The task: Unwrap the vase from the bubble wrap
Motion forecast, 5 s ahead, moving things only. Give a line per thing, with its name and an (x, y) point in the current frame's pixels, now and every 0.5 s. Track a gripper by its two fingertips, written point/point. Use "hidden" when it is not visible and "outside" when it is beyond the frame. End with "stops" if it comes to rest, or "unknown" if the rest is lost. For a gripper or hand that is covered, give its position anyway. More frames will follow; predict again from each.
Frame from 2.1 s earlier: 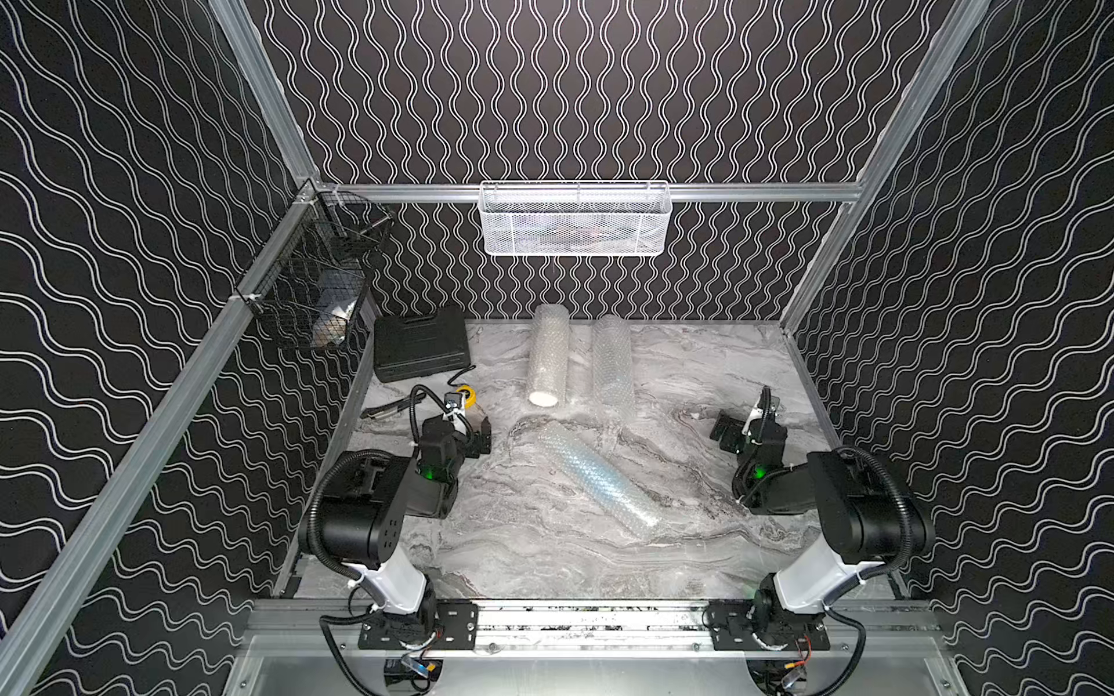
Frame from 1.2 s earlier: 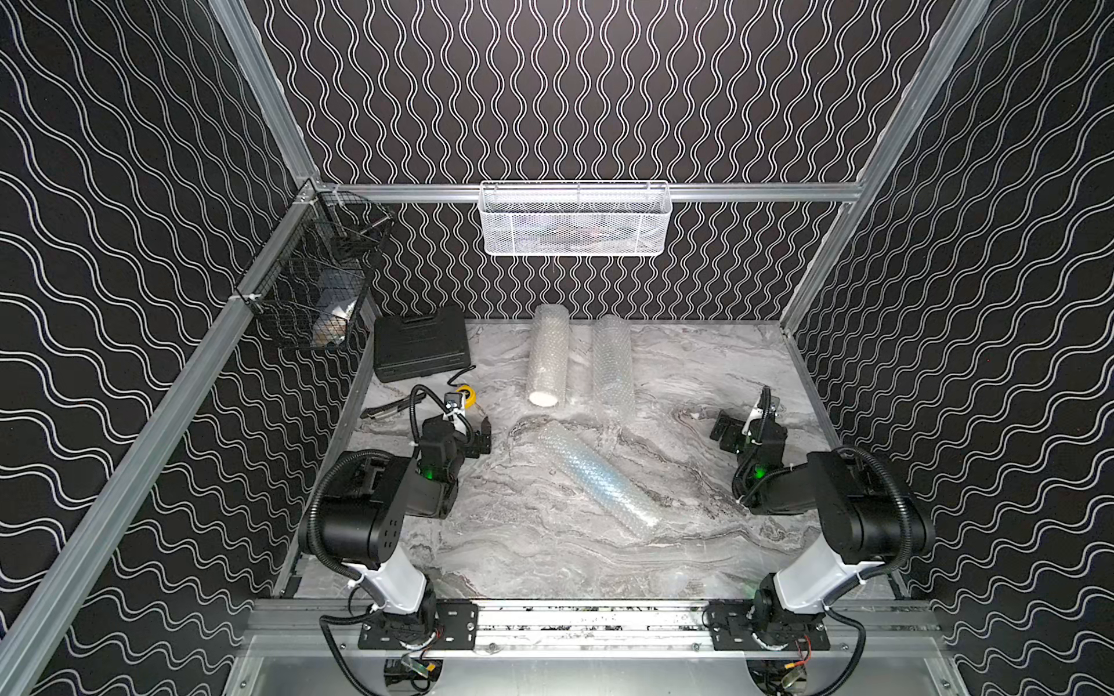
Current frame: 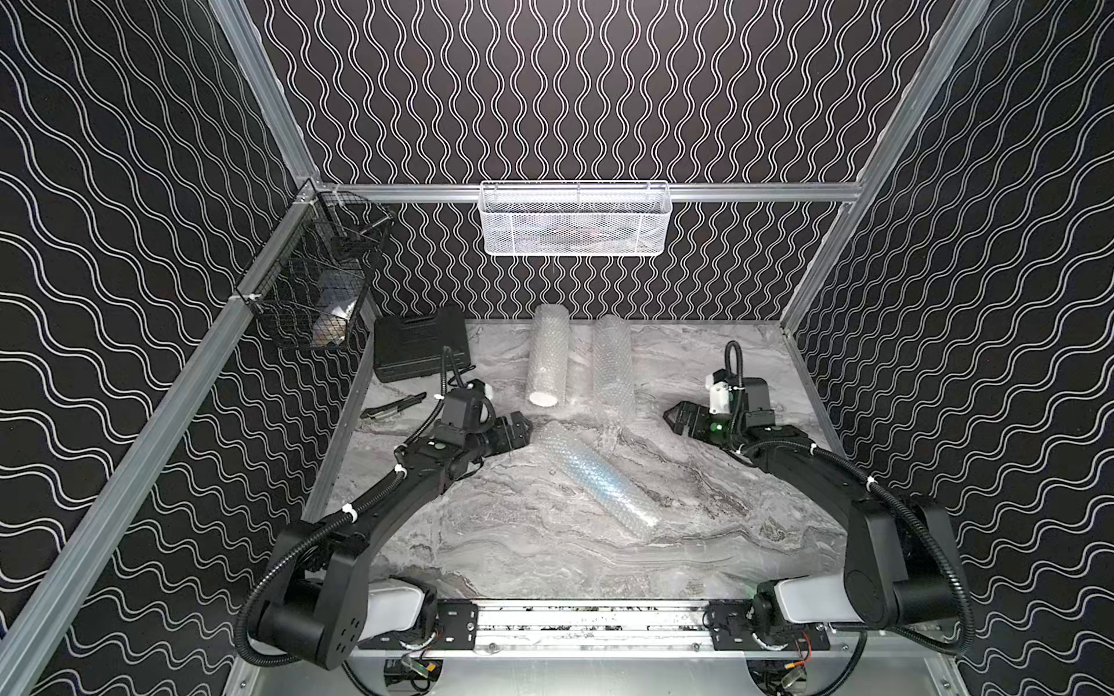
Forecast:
robot's left gripper: (495, 436)/(531, 425) (539, 465)/(571, 457) (551, 461)/(579, 453) (555, 456)/(582, 449) (565, 461)/(599, 462) (564, 466)/(594, 469) (552, 465)/(576, 468) (551, 466)/(574, 469) (555, 474)/(577, 477) (550, 468)/(586, 472) (557, 477)/(590, 477)
robot's right gripper: (666, 415)/(699, 426) (634, 459)/(662, 466) (622, 486)/(647, 493) (608, 500)/(631, 505) (610, 495)/(633, 501) (610, 486)/(636, 492) (609, 479)/(631, 484) (602, 480)/(617, 484) (598, 480)/(606, 483) stops

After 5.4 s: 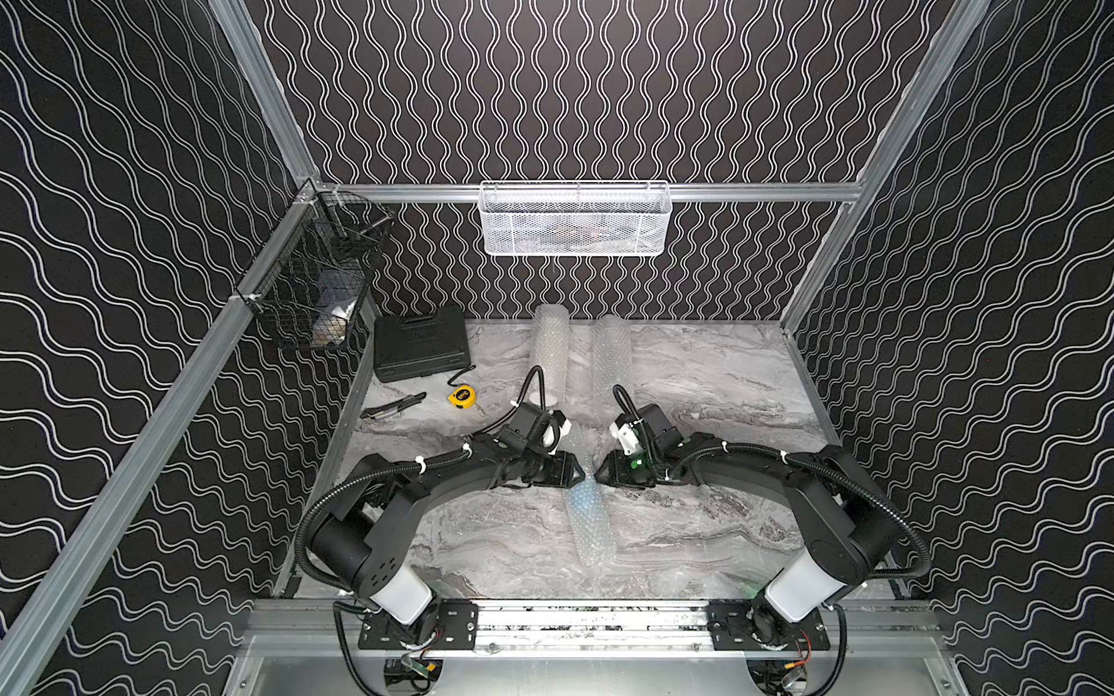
robot's right gripper: (595, 479)/(608, 481) (592, 482)/(603, 484) (596, 482)/(597, 482) (598, 484)/(598, 484) (596, 479)/(601, 479) (593, 472)/(604, 473) (595, 466)/(606, 467) (593, 458)/(603, 459) (596, 457)/(598, 458) (599, 455)/(601, 455) (602, 449)/(607, 453)

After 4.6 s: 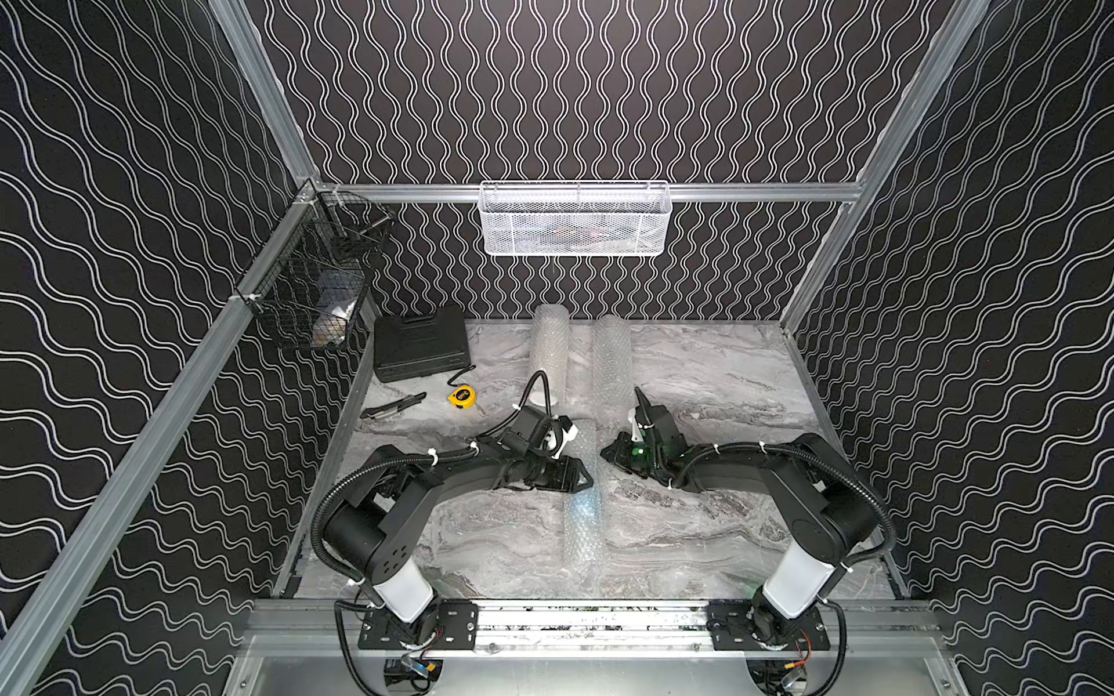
robot's right gripper: (602, 453)/(603, 453) (601, 450)/(606, 455) (597, 472)/(606, 476) (595, 490)/(604, 493) (595, 505)/(605, 507) (593, 520)/(603, 521) (595, 530)/(600, 530) stops

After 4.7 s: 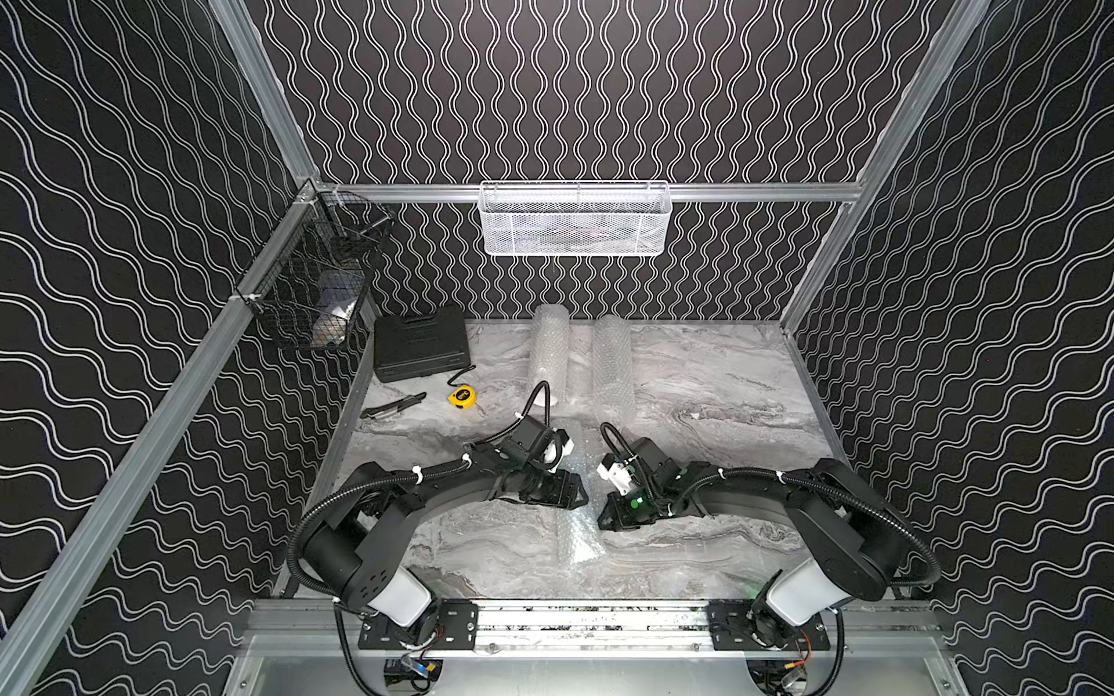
robot's right gripper: (598, 527)/(599, 527) (602, 529)/(602, 529) (601, 529)/(602, 529) (592, 520)/(602, 520) (591, 496)/(604, 500) (594, 498)/(596, 498) (604, 497)/(605, 497) (610, 491)/(611, 491) (613, 483)/(613, 483) (616, 474)/(616, 474) (620, 470)/(620, 470)

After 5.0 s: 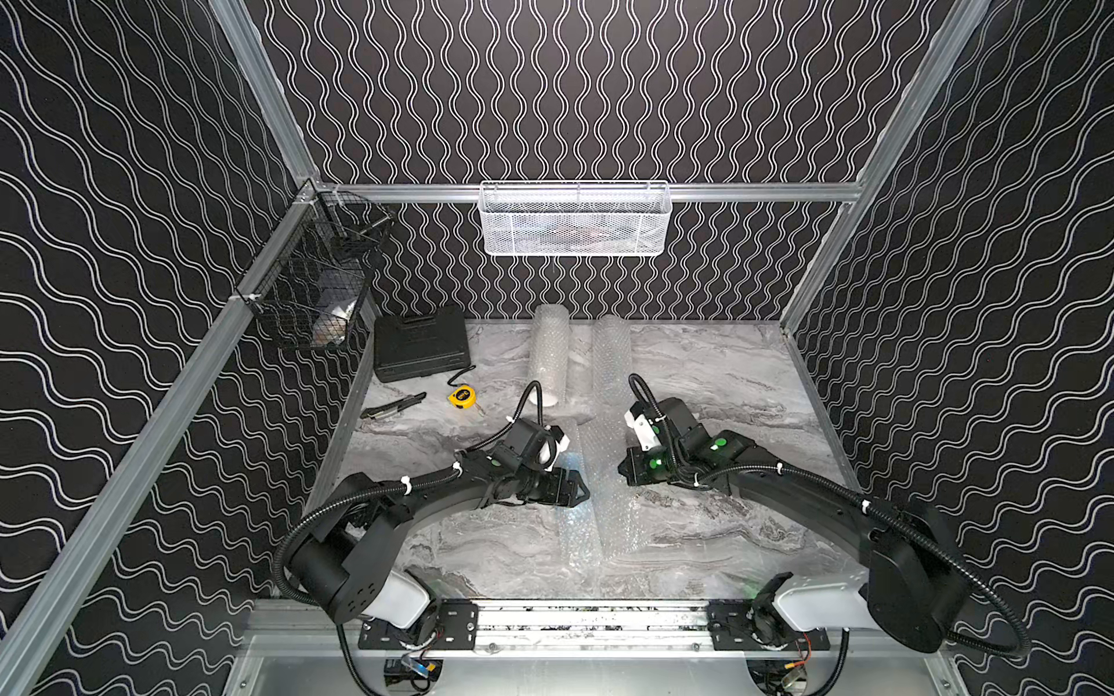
robot's left gripper: (559, 493)/(589, 496) (549, 481)/(583, 485) (556, 487)/(588, 491) (550, 478)/(584, 483) (545, 476)/(578, 482) (542, 472)/(577, 478) (538, 472)/(573, 478) (545, 478)/(574, 483) (529, 476)/(556, 481) (501, 465)/(531, 469) (521, 453)/(554, 458)
robot's right gripper: (620, 470)/(620, 470) (622, 466)/(622, 466) (625, 465)/(626, 465) (630, 464)/(631, 464) (641, 461)/(642, 461) (650, 459)/(651, 459) stops

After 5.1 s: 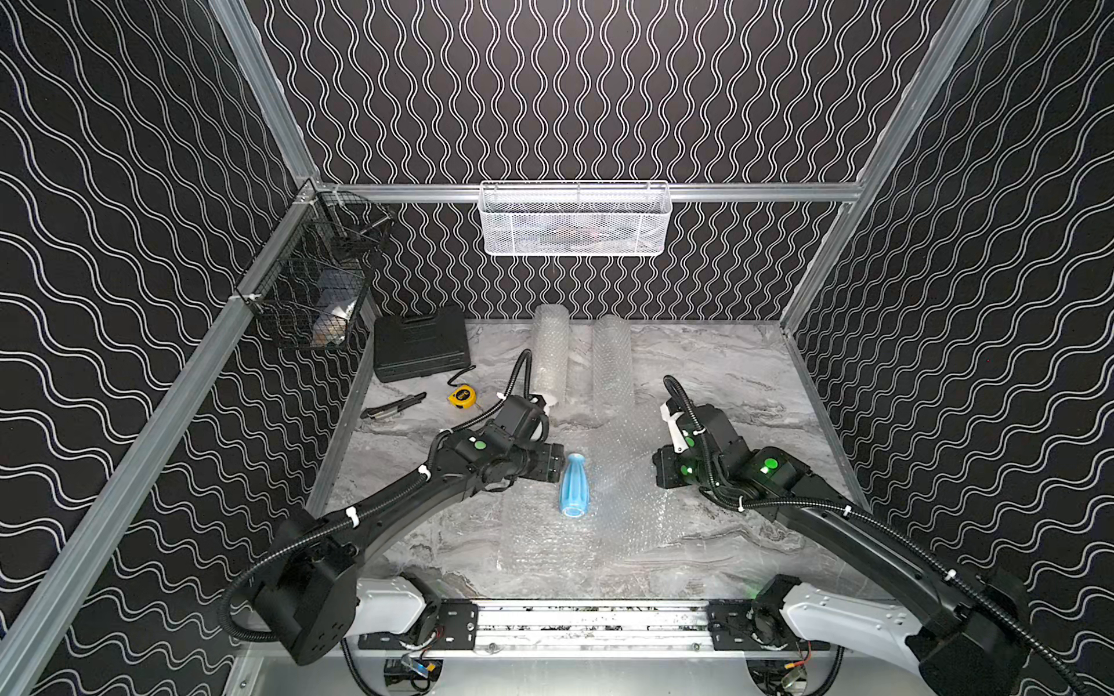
blue vase: (574, 485) (574, 485) (574, 485) (574, 485) (566, 485) (567, 478) (577, 467) (597, 463) (610, 465) stops
robot's left gripper: (530, 457)/(564, 463) (551, 483)/(587, 486) (559, 491)/(593, 493) (563, 497)/(590, 499) (554, 497)/(579, 500) (552, 492)/(576, 496) (564, 477)/(587, 483) (584, 475)/(606, 484) (597, 476)/(617, 487) stops
robot's right gripper: (655, 459)/(656, 459) (654, 460)/(655, 460) (654, 461)/(654, 461) (655, 462)/(656, 462) (660, 459)/(677, 458) (658, 459)/(686, 459) (635, 445)/(655, 451) (615, 432)/(630, 442) (609, 433)/(621, 441) stops

